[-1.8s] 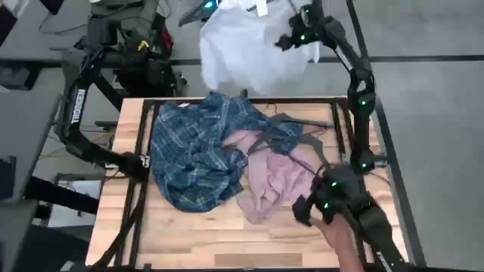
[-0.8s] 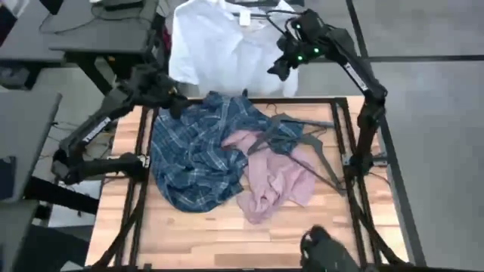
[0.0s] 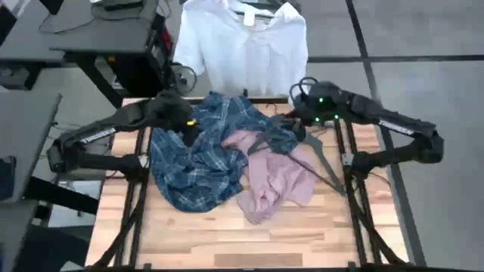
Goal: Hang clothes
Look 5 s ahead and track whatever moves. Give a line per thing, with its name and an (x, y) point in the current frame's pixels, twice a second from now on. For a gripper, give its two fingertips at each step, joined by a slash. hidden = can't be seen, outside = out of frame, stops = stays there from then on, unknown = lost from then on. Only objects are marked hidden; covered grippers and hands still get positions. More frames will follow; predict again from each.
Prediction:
white shirt on hanger: (244, 51) (232, 51) (240, 50) stops
robot's left gripper: (199, 124)/(203, 129) (200, 126)/(204, 130) (196, 122)/(200, 127) (196, 122)/(200, 127) (198, 116)/(202, 122) (200, 111)/(204, 116) (201, 114)/(205, 119) (200, 117)/(204, 122) (201, 116)/(205, 121) stops
robot's right gripper: (280, 126)/(284, 117) (290, 131)/(295, 123) (306, 121)/(312, 114) (311, 127)/(315, 122) (313, 112)/(313, 111) (313, 111)/(314, 111) (308, 121)/(315, 116) (304, 124)/(310, 118) (308, 124)/(310, 121) (306, 119)/(306, 119) (303, 111)/(304, 111)

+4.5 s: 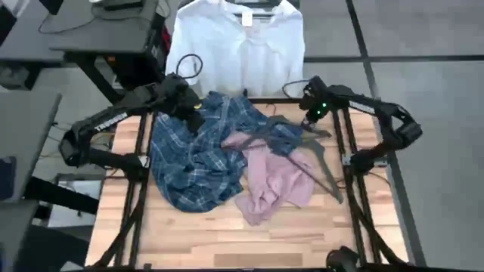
robot's left gripper: (201, 117)/(205, 121) (204, 115)/(208, 120) (203, 119)/(207, 124) (204, 119)/(208, 123) (204, 118)/(208, 123) (204, 118)/(208, 123) (208, 114)/(212, 118) (231, 117)/(234, 119) (247, 143)/(250, 146) (243, 156)/(246, 159) (239, 157)/(242, 162)
robot's right gripper: (306, 119)/(306, 119) (303, 111)/(304, 111) (305, 134)/(309, 129) (303, 143)/(306, 136) (300, 140)/(302, 134) (300, 139)/(300, 138) (292, 122)/(292, 122) (296, 115)/(299, 113) (304, 121)/(310, 119) stops

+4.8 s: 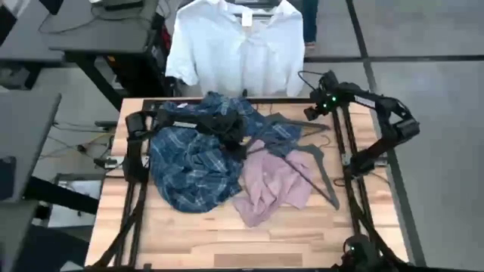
gray hanger: (279, 128) (281, 130) (283, 130) (284, 127) (286, 113) (285, 111) (286, 109) (288, 108) (289, 103) (269, 98) (239, 99)
robot's left gripper: (240, 158)/(242, 162) (239, 157)/(242, 161) (239, 157)/(241, 161) (238, 145)/(240, 150) (208, 110)/(213, 115) (183, 95)/(189, 99) (187, 108)/(191, 112) (190, 112)/(191, 113) (198, 99)/(198, 99) (201, 97)/(201, 97) (203, 95)/(203, 95)
robot's right gripper: (307, 116)/(313, 114) (305, 125)/(310, 124) (300, 137)/(303, 136) (301, 137)/(302, 136) (301, 118)/(301, 117) (299, 116)/(299, 116) (304, 114)/(304, 114) (305, 114)/(305, 114) (309, 112)/(310, 111) (291, 106)/(291, 105) (259, 106)/(259, 105)

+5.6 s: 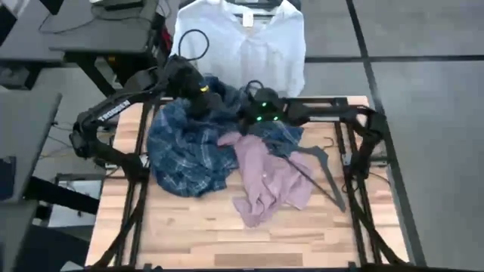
gray hanger: (208, 109) (200, 116) stops
robot's left gripper: (203, 92)/(203, 92) (204, 95)/(204, 97) (193, 91)/(196, 98) (169, 99)/(172, 106) (171, 110)/(172, 117) (188, 113)/(188, 119) (191, 103)/(192, 110) (177, 101)/(179, 108) (180, 109)/(181, 115) (191, 111)/(192, 117) (202, 114)/(202, 121)
robot's right gripper: (227, 118)/(228, 117) (217, 132)/(218, 131) (219, 127)/(219, 127) (219, 127)/(219, 127) (219, 128)/(219, 127) (219, 128)/(219, 128) (219, 131)/(219, 131) (219, 131)/(220, 130) (219, 131)/(219, 130) (217, 133)/(217, 132) (215, 135)/(215, 134)

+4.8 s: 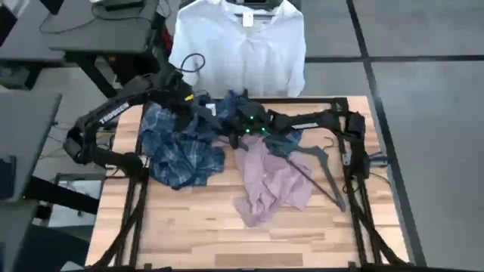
gray hanger: (198, 119) (199, 115) (199, 112) (200, 109) (198, 104) (197, 101) stops
robot's left gripper: (197, 113)/(198, 119) (205, 119)/(205, 121) (202, 113)/(202, 114) (198, 108)/(199, 110) (191, 99)/(191, 100) (191, 95)/(192, 97) stops
robot's right gripper: (215, 133)/(215, 132) (215, 136)/(216, 134) (228, 120)/(228, 118) (241, 111)/(244, 104) (258, 113)/(262, 106) (234, 118)/(239, 113) (237, 115)/(243, 111) (235, 114)/(242, 113) (228, 109)/(233, 108) (244, 95)/(244, 95) (253, 84)/(253, 84)

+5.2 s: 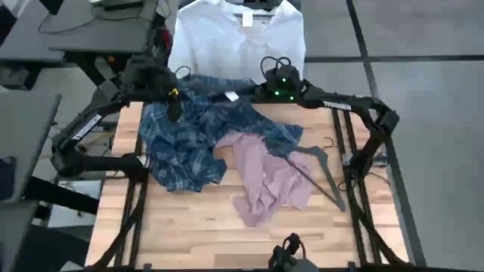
blue plaid shirt: (205, 128) (206, 126) (209, 123) (209, 123) (209, 125) (209, 128) (210, 130) (217, 127) (224, 122) stops
gray hanger: (198, 98) (200, 96) (201, 90) (199, 90) (199, 93) (204, 98) (211, 103) (218, 97) (226, 84) stops
robot's left gripper: (189, 92)/(190, 94) (186, 92)/(186, 94) (191, 83)/(192, 84) (190, 87)/(190, 89) (192, 90)/(193, 92) (195, 96)/(195, 98) (205, 100)/(205, 103) (196, 99)/(197, 104) (182, 94)/(184, 99) (187, 89)/(190, 95) (197, 91)/(200, 98)
robot's right gripper: (252, 85)/(252, 85) (250, 76)/(250, 76) (239, 113)/(239, 113) (250, 107)/(252, 98) (256, 96)/(258, 85) (242, 111)/(241, 101) (235, 113)/(235, 109) (245, 104)/(245, 103) (255, 88)/(255, 86) stops

